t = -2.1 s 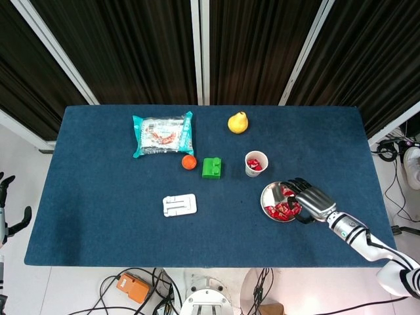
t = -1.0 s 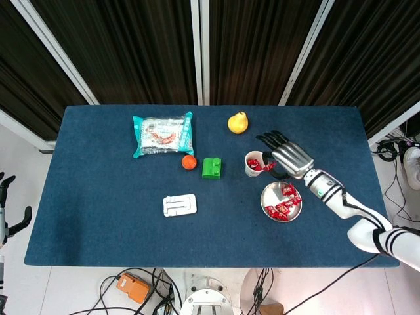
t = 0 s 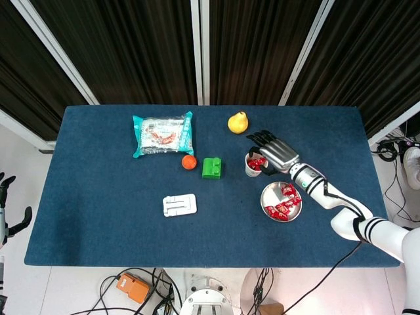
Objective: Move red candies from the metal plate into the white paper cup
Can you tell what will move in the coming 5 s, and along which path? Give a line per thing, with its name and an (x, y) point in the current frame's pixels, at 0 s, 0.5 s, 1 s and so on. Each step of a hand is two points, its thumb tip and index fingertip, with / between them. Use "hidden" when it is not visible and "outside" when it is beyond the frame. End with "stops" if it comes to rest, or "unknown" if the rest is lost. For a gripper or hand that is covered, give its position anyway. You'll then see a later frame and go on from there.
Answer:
red wrapped candy: (281, 216) (281, 216) (281, 216) (281, 216) (281, 216) (283, 216) (285, 217) (288, 216) (288, 216) (289, 215) (287, 203)
right robot hand: (261, 167)/(251, 156) (266, 182)/(253, 162) (289, 213)/(276, 193) (292, 222)/(282, 203) (289, 224)/(278, 207) (288, 224)/(279, 209) (287, 223)/(280, 211) (288, 221)/(282, 211) (289, 220)/(283, 211) (289, 219)/(284, 209) (287, 207)/(282, 198)

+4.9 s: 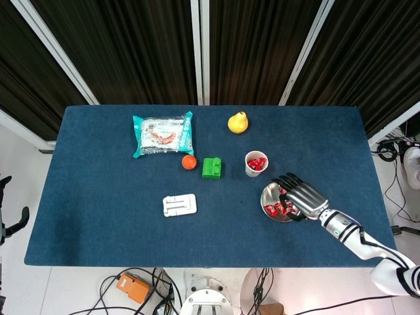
red wrapped candy: (288, 210) (282, 177) (261, 160) (260, 160) (258, 162) stops
right robot hand: (288, 214)/(283, 204) (281, 181)/(278, 171) (261, 165)/(257, 156) (259, 164)/(253, 155) (258, 162)/(250, 151) (268, 173)/(257, 153) (291, 209)/(276, 182) (283, 215)/(270, 193) (279, 216)/(270, 199) (276, 216)/(268, 201) (275, 216)/(267, 202)

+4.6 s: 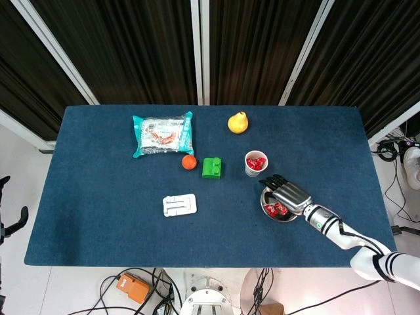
red wrapped candy: (271, 211) (271, 211) (272, 210) (273, 205) (270, 184) (264, 162) (261, 159) (259, 161) stops
right robot hand: (276, 216)/(267, 201) (275, 216)/(267, 203) (275, 216)/(269, 204) (275, 210)/(269, 199) (273, 190)/(267, 178) (266, 167)/(261, 155) (262, 165)/(256, 154) (259, 167)/(249, 154) (269, 175)/(255, 153) (299, 204)/(285, 180) (293, 210)/(278, 186)

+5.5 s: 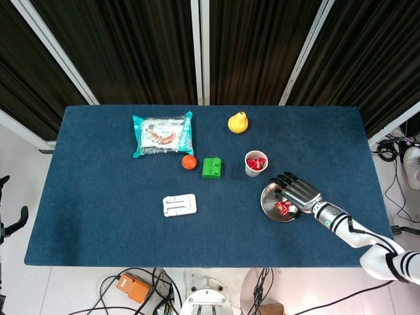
red wrapped candy: (282, 208) (282, 208) (282, 208) (283, 209) (282, 210) (283, 202) (279, 181) (262, 159) (257, 158) stops
right robot hand: (289, 213)/(276, 194) (287, 213)/(274, 196) (287, 214)/(275, 199) (287, 214)/(277, 201) (286, 213)/(279, 203) (286, 205)/(279, 193) (283, 183)/(277, 171) (266, 162)/(260, 150) (262, 159)/(253, 146) (263, 156)/(251, 137) (268, 154)/(253, 128)

